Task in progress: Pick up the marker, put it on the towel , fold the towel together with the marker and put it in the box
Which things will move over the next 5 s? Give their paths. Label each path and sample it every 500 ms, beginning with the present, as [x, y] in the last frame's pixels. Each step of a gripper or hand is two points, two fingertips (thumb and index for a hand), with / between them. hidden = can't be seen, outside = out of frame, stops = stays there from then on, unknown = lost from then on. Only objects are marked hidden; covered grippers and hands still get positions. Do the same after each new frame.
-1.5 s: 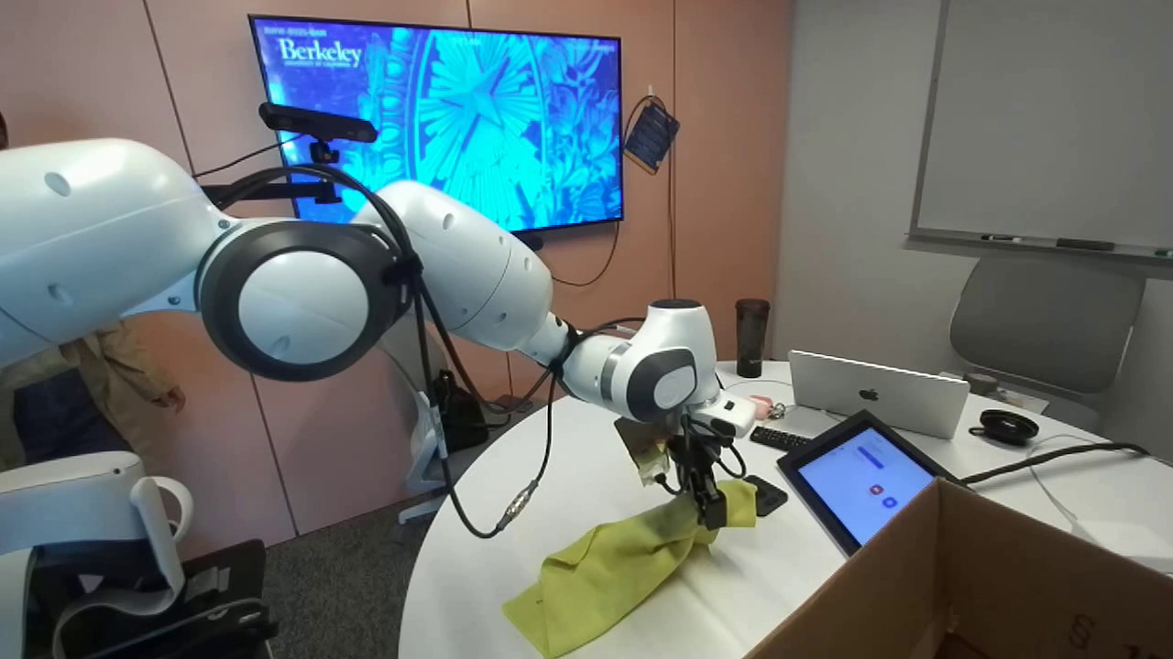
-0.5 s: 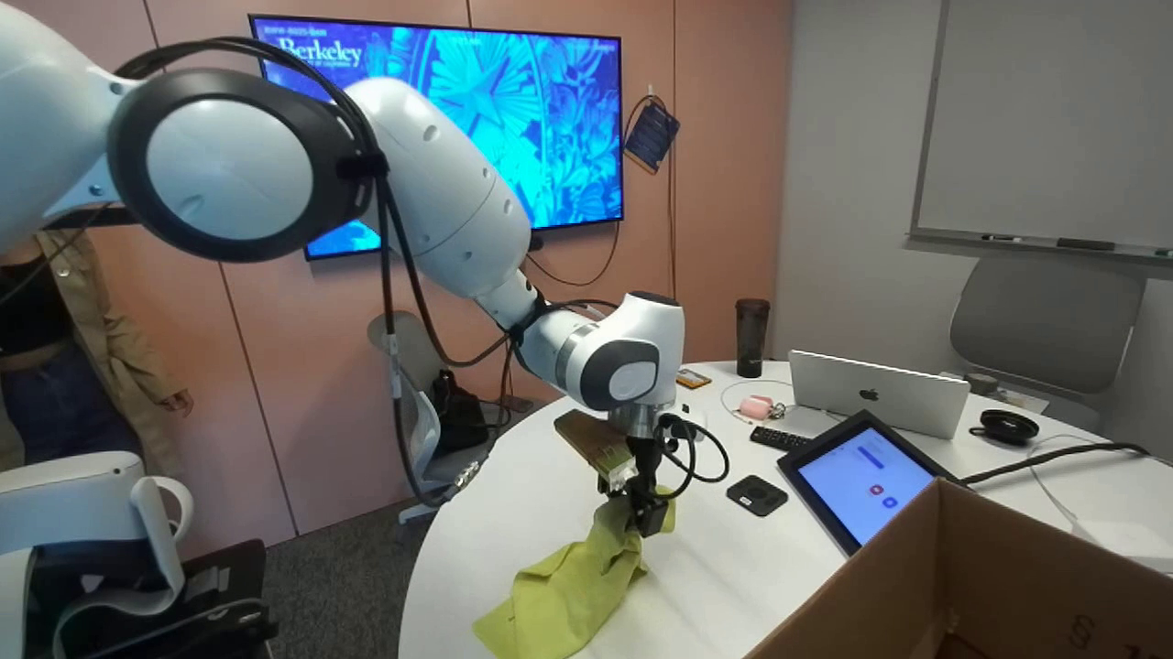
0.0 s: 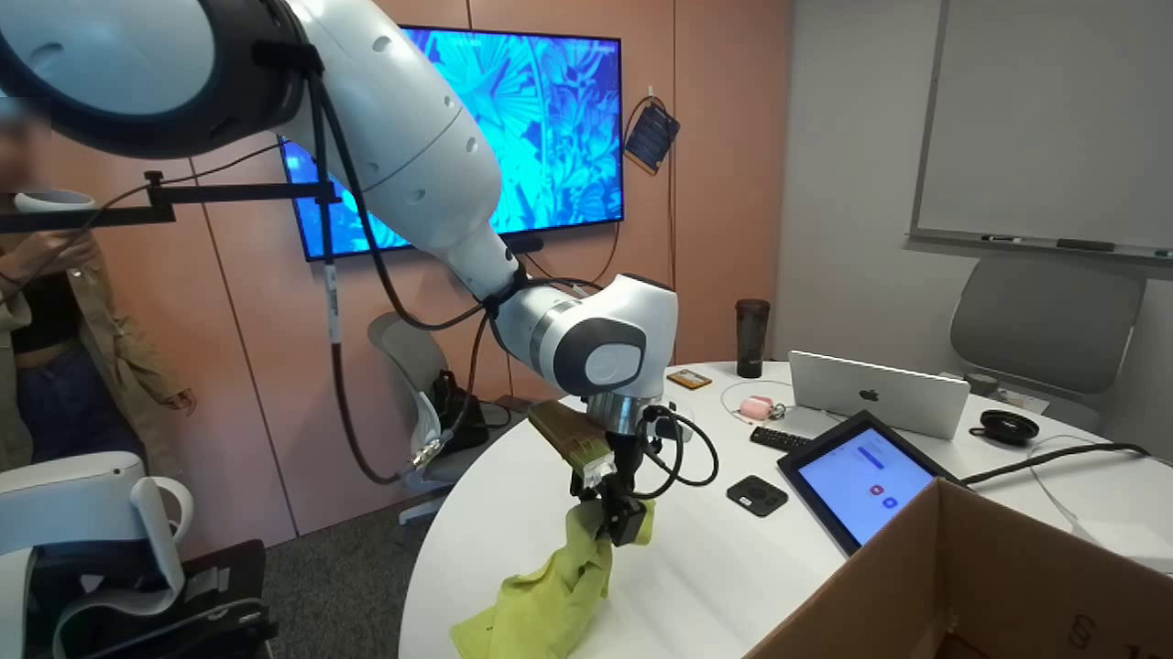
yellow-green towel: [554, 593] [591, 581] [629, 570] [650, 565] [639, 574] [651, 582] stops
white VR controller: [53, 216] [64, 242] [75, 268] [80, 287] [72, 293] [93, 288] [87, 267] [81, 273] [88, 300] [103, 331] [112, 333]
hand on the left: [55, 223]/[92, 238] [65, 246]/[100, 259] [74, 269]/[108, 279] [78, 286]/[111, 294] [68, 293]/[103, 297] [90, 288]/[123, 291] [82, 266]/[114, 268] [76, 272]/[107, 274] [84, 300]/[115, 304] [98, 331]/[129, 333] [106, 334]/[139, 336]
gripper: [599, 546]/[596, 543] [662, 482]/[660, 479] [691, 480]/[689, 476] [634, 550]/[632, 547] [609, 579]/[607, 576] [635, 584]/[633, 580] [659, 564]/[648, 538] [657, 550]/[640, 512] [629, 567]/[614, 528] [629, 598]/[616, 556] [634, 608]/[623, 566]

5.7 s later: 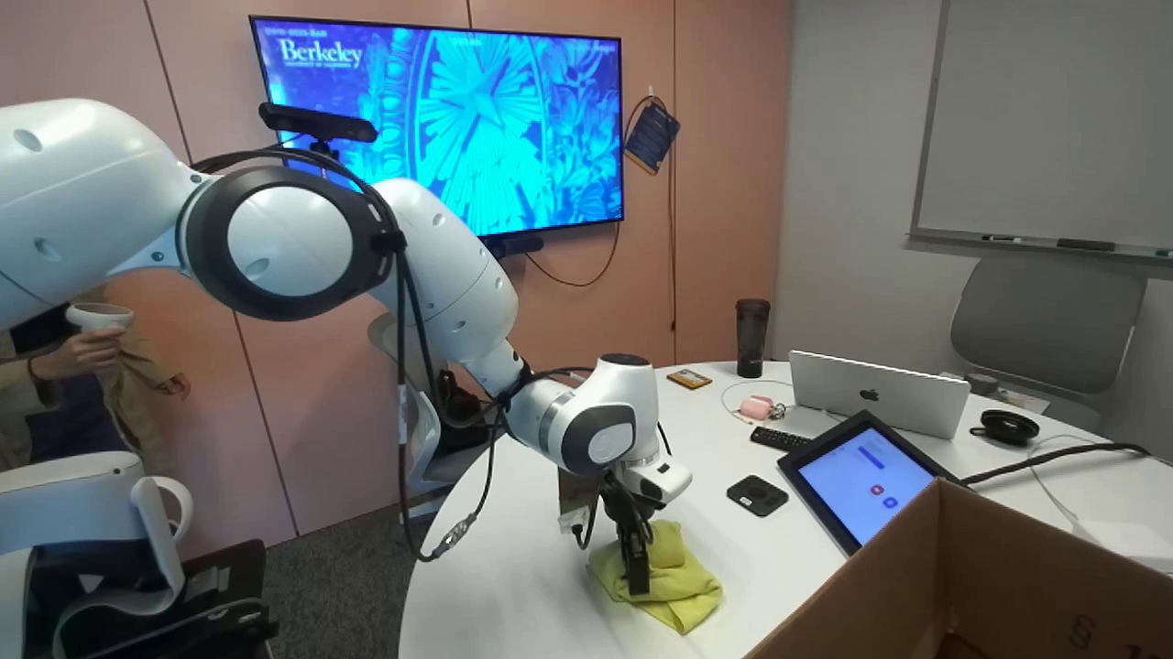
yellow-green towel: [656, 577] [668, 556] [680, 535] [700, 477] [753, 444] [849, 517] [923, 602] [949, 646] hidden hidden hidden
hand on the right: [169, 392]/[181, 401] [169, 397]/[182, 405] [170, 402]/[183, 409] [170, 408]/[183, 415] [159, 408]/[174, 414] outside outside [151, 405]/[166, 412] [151, 405]/[165, 412] [155, 409]/[169, 416] [159, 414]/[173, 421]
gripper: [635, 594]/[631, 577] [634, 588]/[633, 584] [652, 546]/[651, 542] [675, 481]/[673, 477] [707, 435]/[706, 431] [810, 498]/[810, 491] [863, 640]/[864, 630] outside outside outside/[965, 656] [788, 484]/[791, 428]

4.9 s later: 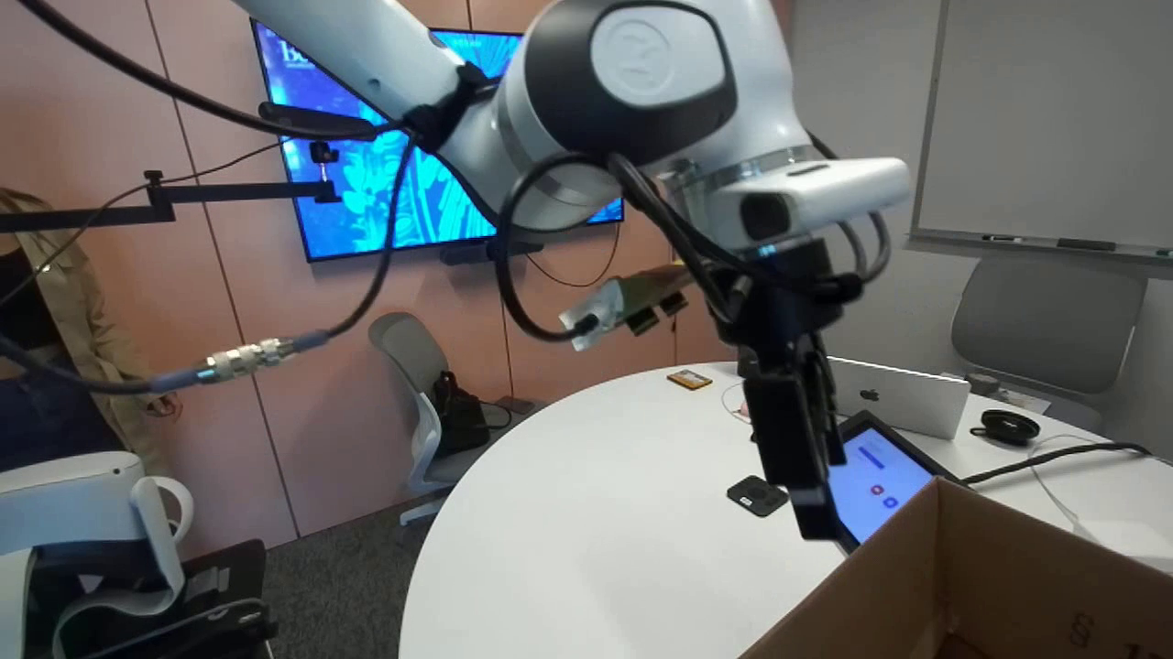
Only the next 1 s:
gripper: [841, 550]/[846, 479] [660, 379]/[659, 347] [531, 315]/[535, 297]

